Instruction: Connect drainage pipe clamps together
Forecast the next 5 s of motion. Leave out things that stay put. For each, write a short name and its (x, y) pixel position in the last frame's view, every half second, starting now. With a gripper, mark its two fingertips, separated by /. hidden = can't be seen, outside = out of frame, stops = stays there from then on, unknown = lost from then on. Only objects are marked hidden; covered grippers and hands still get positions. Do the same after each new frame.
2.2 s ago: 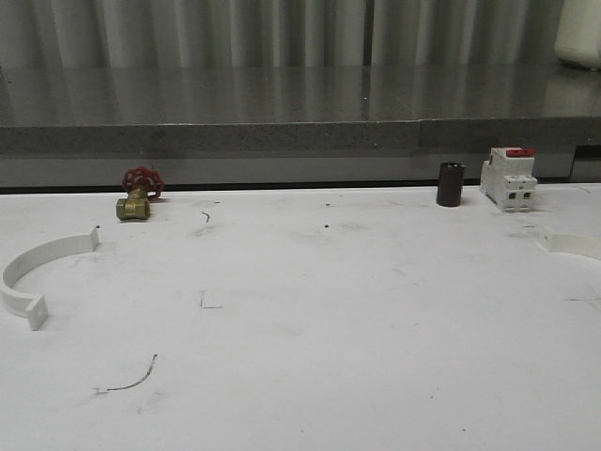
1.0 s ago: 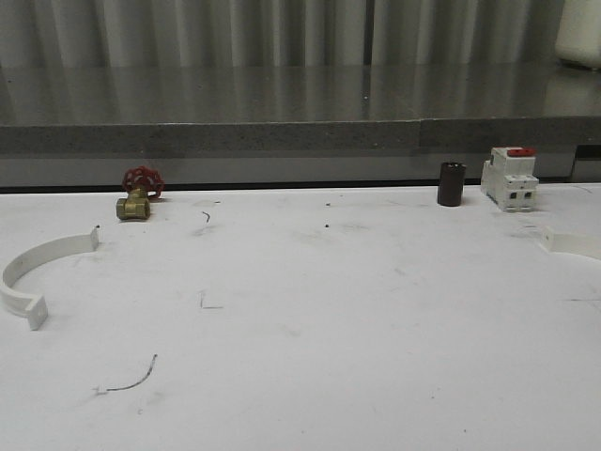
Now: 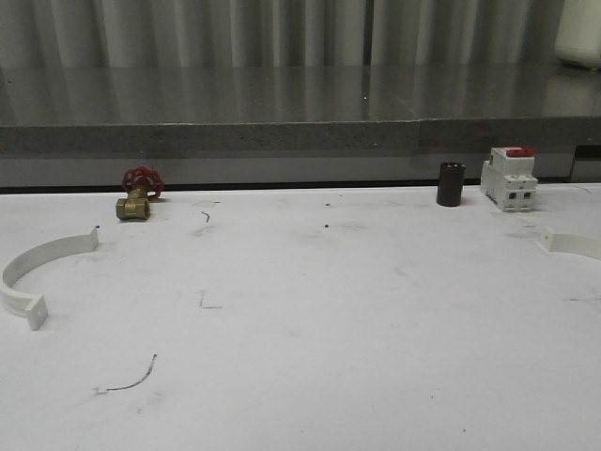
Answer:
white half-ring pipe clamp: (45, 276) (45, 276) (45, 276) (45, 276) (45, 276) (45, 276) (50, 265) (84, 228) (173, 242) (261, 257) (330, 269)
robot's left gripper: outside outside outside outside outside/(20, 260) outside/(40, 280) (8, 288)/(32, 287) (61, 211)/(77, 210) (236, 188)/(253, 189) (291, 260)/(309, 261) (290, 278)/(308, 278)

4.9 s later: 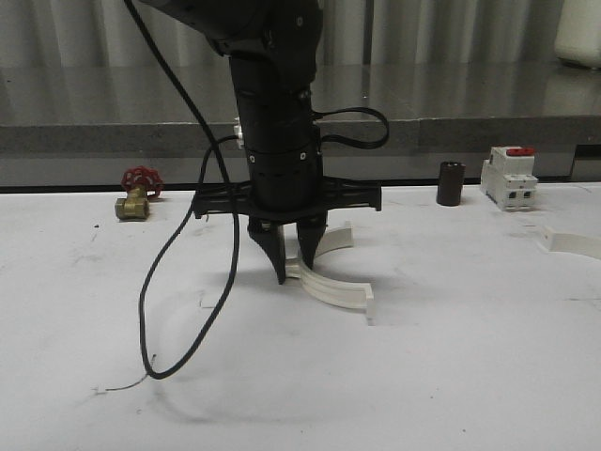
robot's left gripper: (289, 278)/(307, 278) (286, 276)/(317, 276) (291, 144)/(329, 146) outside outside outside stops

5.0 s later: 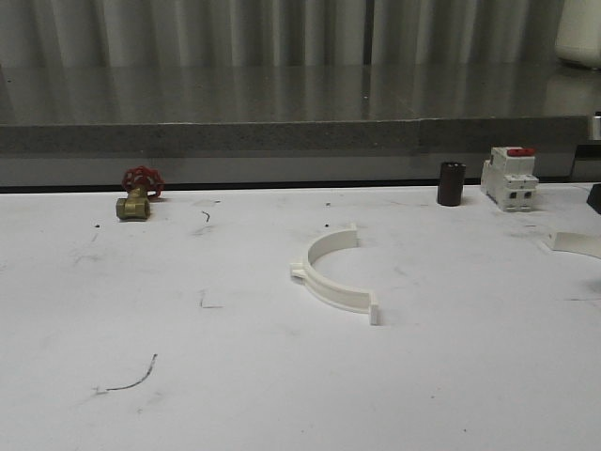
white half-ring pipe clamp: (596, 260) (589, 233) (537, 155) (427, 64) (412, 153) (410, 232) (411, 264) (405, 263) (404, 262) (403, 272) (400, 271)
robot's right gripper: outside outside (573, 157)/(599, 157) (457, 64)/(482, 64) (434, 151)/(459, 152) (429, 228)/(453, 230) (431, 257)/(455, 257) (425, 257)/(448, 257) (424, 255)/(446, 255) (424, 266)/(447, 266) (421, 265)/(443, 266)

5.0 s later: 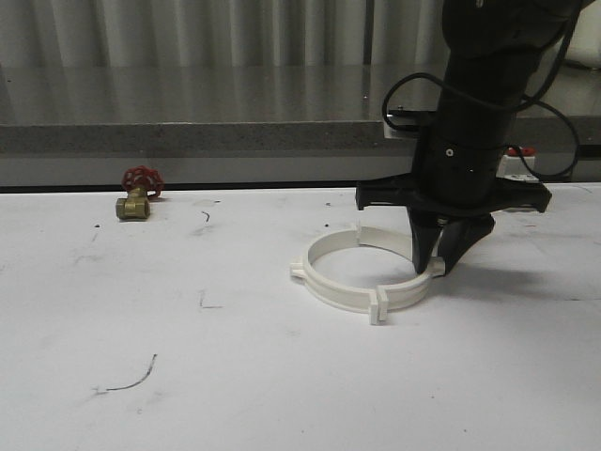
robot's right gripper: (421, 265)/(443, 266) (420, 265)/(442, 266) (420, 265)/(442, 266) (412, 265)/(446, 267) (430, 189)/(465, 188) (539, 24)/(583, 16) outside outside outside stops

